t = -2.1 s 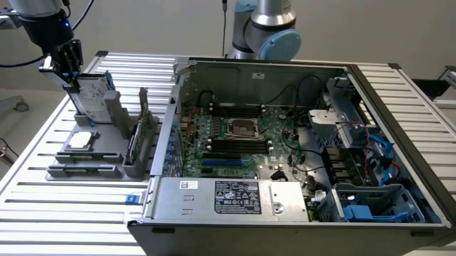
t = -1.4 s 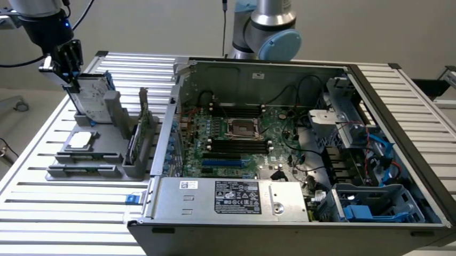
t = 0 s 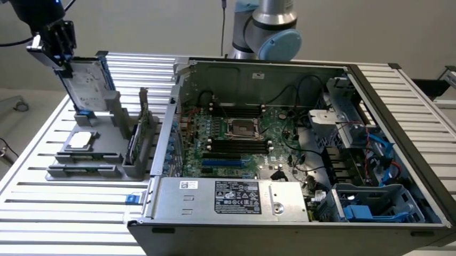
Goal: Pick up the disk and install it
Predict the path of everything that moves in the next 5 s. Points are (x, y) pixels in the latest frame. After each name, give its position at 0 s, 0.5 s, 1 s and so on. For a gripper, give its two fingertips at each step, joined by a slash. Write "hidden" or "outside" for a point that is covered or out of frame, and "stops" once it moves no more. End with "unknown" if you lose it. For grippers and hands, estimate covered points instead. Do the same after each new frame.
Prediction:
hard disk in blue caddy: (88, 85) (86, 76) (86, 67) (90, 60) (96, 50) (102, 40) (111, 31) (120, 21) (131, 18) (141, 15) (151, 14)
gripper: (74, 73)/(70, 79) (71, 65)/(67, 70) (71, 56)/(67, 61) (75, 46)/(71, 52) (80, 36)/(76, 42) (87, 26)/(83, 31) (95, 14)/(91, 19) (103, 2)/(99, 7) outside/(110, 3) outside outside

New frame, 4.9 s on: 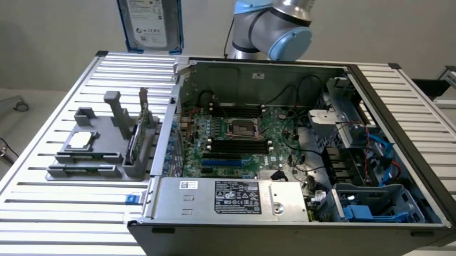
hard disk in blue caddy: (150, 14) (158, 14) (169, 14) (181, 15) (193, 15) (203, 15) (214, 16) (227, 18) (240, 20) (251, 23) (262, 26)
gripper: outside outside outside/(152, 0) outside/(165, 1) outside/(178, 1) outside/(186, 1) outside/(199, 2) outside/(213, 4) (226, 1)/(227, 6) (237, 4)/(238, 10) (247, 7)/(249, 14)

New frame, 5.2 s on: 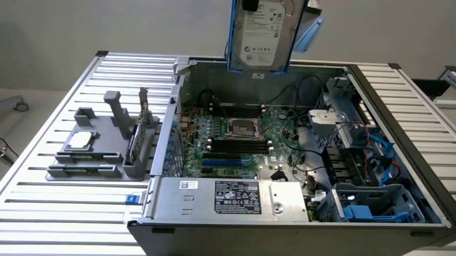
hard disk in blue caddy: (266, 27) (277, 31) (287, 35) (298, 40) (307, 45) (315, 51) (326, 57) (337, 63) (351, 69) (366, 75) (380, 83)
gripper: (251, 9)/(253, 15) (262, 13)/(264, 19) (273, 16)/(276, 23) (283, 21)/(287, 28) (289, 26)/(294, 34) (295, 33)/(300, 41) (304, 40)/(309, 49) (315, 46)/(322, 55) (330, 52)/(337, 62) (345, 58)/(354, 69) (360, 65)/(370, 76)

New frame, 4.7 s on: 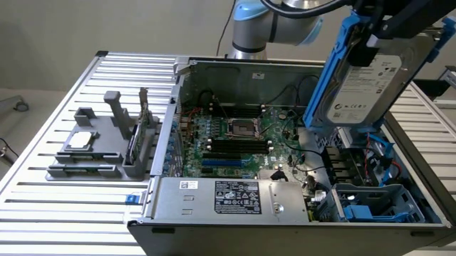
hard disk in blue caddy: (372, 78) (386, 86) (399, 96) (412, 106) (426, 118) (438, 130) (443, 140) (441, 146) (434, 148) (428, 151) (421, 154)
gripper: (351, 61)/(360, 71) (366, 68)/(376, 80) (380, 77)/(391, 90) (395, 88)/(407, 102) (410, 99)/(424, 114) (427, 112)/(443, 128) (434, 120)/(450, 138) (428, 126)/(444, 144) (422, 131)/(437, 149) (415, 135)/(429, 152) (405, 133)/(417, 149)

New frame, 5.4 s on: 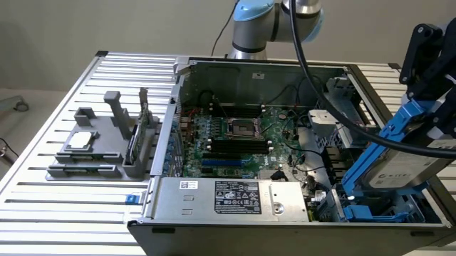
hard disk in blue caddy: (415, 156) (412, 158) (409, 161) (405, 163) (405, 164) (406, 164) (410, 162) (415, 161) (414, 164) (412, 167) (410, 170)
gripper: (399, 133)/(410, 149) (394, 138)/(406, 153) (392, 141)/(403, 157) (391, 142)/(402, 157) (393, 143)/(403, 158) (393, 143)/(403, 159) (399, 138)/(409, 154) (405, 140)/(416, 157) (404, 143)/(415, 160) (400, 147)/(411, 164) (397, 148)/(408, 165)

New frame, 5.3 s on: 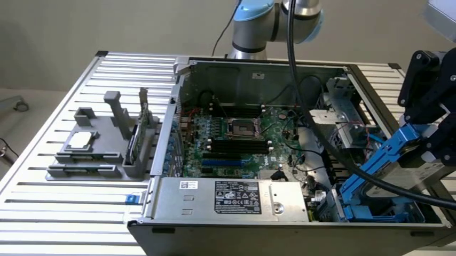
hard disk in blue caddy: (409, 171) (408, 173) (407, 173) (407, 173) (407, 173) (407, 173) (406, 174) (405, 174) (404, 175) stops
gripper: (397, 150)/(407, 166) (395, 151)/(406, 167) (394, 151)/(404, 168) (394, 151)/(404, 167) (394, 151)/(404, 168) (394, 151)/(404, 168) (393, 152)/(403, 168) (393, 153)/(402, 169) (391, 154)/(401, 170) (390, 155)/(399, 172) (388, 157)/(398, 173)

